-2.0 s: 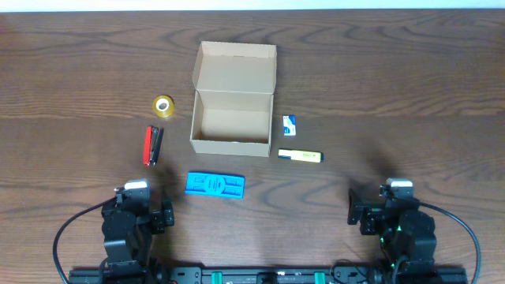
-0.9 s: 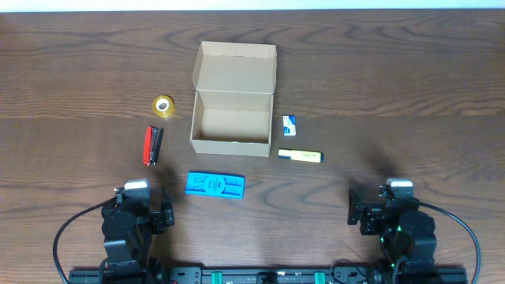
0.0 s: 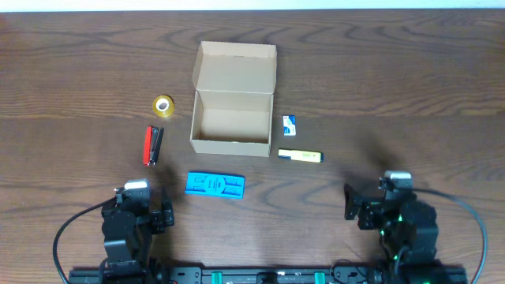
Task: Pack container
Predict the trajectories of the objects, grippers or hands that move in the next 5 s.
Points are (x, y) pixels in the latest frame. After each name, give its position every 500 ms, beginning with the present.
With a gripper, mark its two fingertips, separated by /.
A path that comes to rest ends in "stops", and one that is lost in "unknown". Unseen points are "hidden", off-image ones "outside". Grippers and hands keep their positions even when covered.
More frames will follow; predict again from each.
small blue and white box: (290, 125) (290, 125) (290, 125) (290, 125) (290, 125) hidden hidden hidden (275, 91) (250, 99) (239, 118)
robot's right gripper: (347, 186)/(385, 185) (333, 149)/(372, 146) (298, 125)/(334, 123) (279, 114)/(315, 112) (280, 113)/(315, 112) (283, 125)/(314, 125) (291, 127)/(303, 127) (297, 128)/(304, 127) (290, 100)/(298, 98) (244, 109)/(251, 105) (239, 124)/(247, 119)

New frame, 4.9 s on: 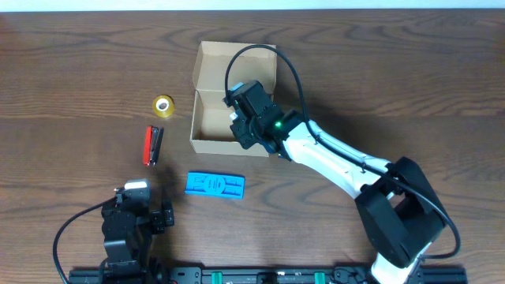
small blue and white box: (239, 118) hidden (244, 130) stops
yellow highlighter: (301, 155) (301, 155) (301, 155) hidden (301, 155) (301, 155) (301, 155) (301, 153) (302, 149) (302, 132) (285, 103)
robot's right gripper: (239, 125)/(245, 121) (235, 120)/(248, 111) (245, 122)/(279, 97) (290, 164)/(320, 137) (296, 178)/(323, 152) (299, 165)/(324, 140) (302, 165)/(321, 147) (306, 171)/(315, 162) (308, 169)/(314, 165) (314, 156)/(320, 151) (292, 117)/(299, 113)

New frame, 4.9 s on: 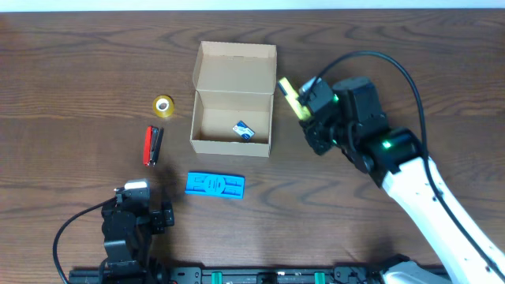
yellow highlighter: (297, 103) (238, 106) (231, 124) (229, 130) stops
flat blue plastic case: (215, 185) (215, 185) (215, 185) (215, 185) (215, 185) (215, 185) (215, 185) (215, 185) (215, 185) (211, 174) (220, 134)
robot's right gripper: (302, 121)/(308, 116) (250, 124)/(255, 118) (246, 132)/(255, 121) (234, 120)/(248, 102) (225, 182)/(235, 148) (227, 206)/(229, 171) (224, 209)/(225, 176) (220, 202)/(221, 170) (223, 192)/(223, 179) (220, 186)/(221, 170) (217, 144)/(221, 125)

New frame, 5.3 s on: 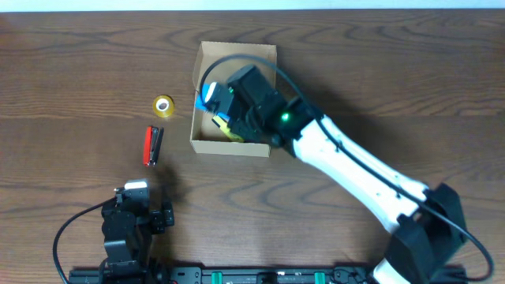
flat blue plastic case: (226, 110) (232, 119) (237, 127) stops
robot's left gripper: (123, 194)/(163, 191) (123, 194)/(163, 191) (123, 194)/(163, 191) (123, 194)/(163, 191) (124, 194)/(163, 191) (124, 194)/(163, 191) (124, 194)/(163, 191) (125, 190)/(165, 189) (125, 148)/(165, 149) (123, 147)/(160, 146) (129, 142)/(166, 143)
robot's right gripper: (235, 118)/(243, 101) (239, 127)/(245, 112) (232, 134)/(247, 100) (250, 128)/(275, 90) (305, 178)/(340, 150) (328, 196)/(367, 179) (330, 194)/(371, 178) stops

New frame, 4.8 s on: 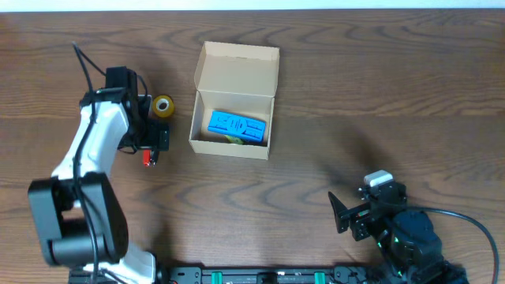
red and black stapler: (153, 146) (153, 146) (153, 142) (146, 114) (177, 110) (218, 114) (226, 121) (226, 127) stops
robot's left gripper: (127, 144)/(164, 145) (136, 149)/(168, 150) (151, 144)/(158, 144) (142, 114)/(149, 113) (197, 94)/(204, 97) (226, 112)/(232, 115) (224, 119)/(237, 123) (221, 111)/(248, 119) (165, 66)/(204, 62) (134, 102)/(158, 75) (148, 124)/(163, 95)

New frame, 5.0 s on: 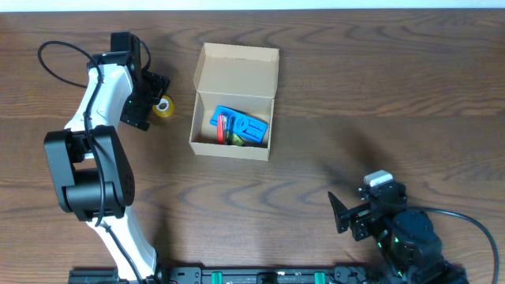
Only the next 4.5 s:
red and black stapler: (225, 129) (225, 129) (225, 129) (225, 129) (225, 129) (225, 129) (225, 129) (222, 130) (216, 130) (210, 131)
yellow tape roll: (163, 106) (163, 106) (163, 107) (182, 101) (200, 94) (225, 98) (250, 117) (254, 126) stops
robot's left gripper: (148, 124)/(163, 95) (152, 134)/(165, 104) (156, 133)/(163, 111) (160, 123)/(161, 122) (162, 89)/(163, 88) (220, 104)/(222, 103) (243, 120)/(245, 120) (233, 127)/(259, 117) (211, 98)/(248, 83) (191, 101)/(231, 86)

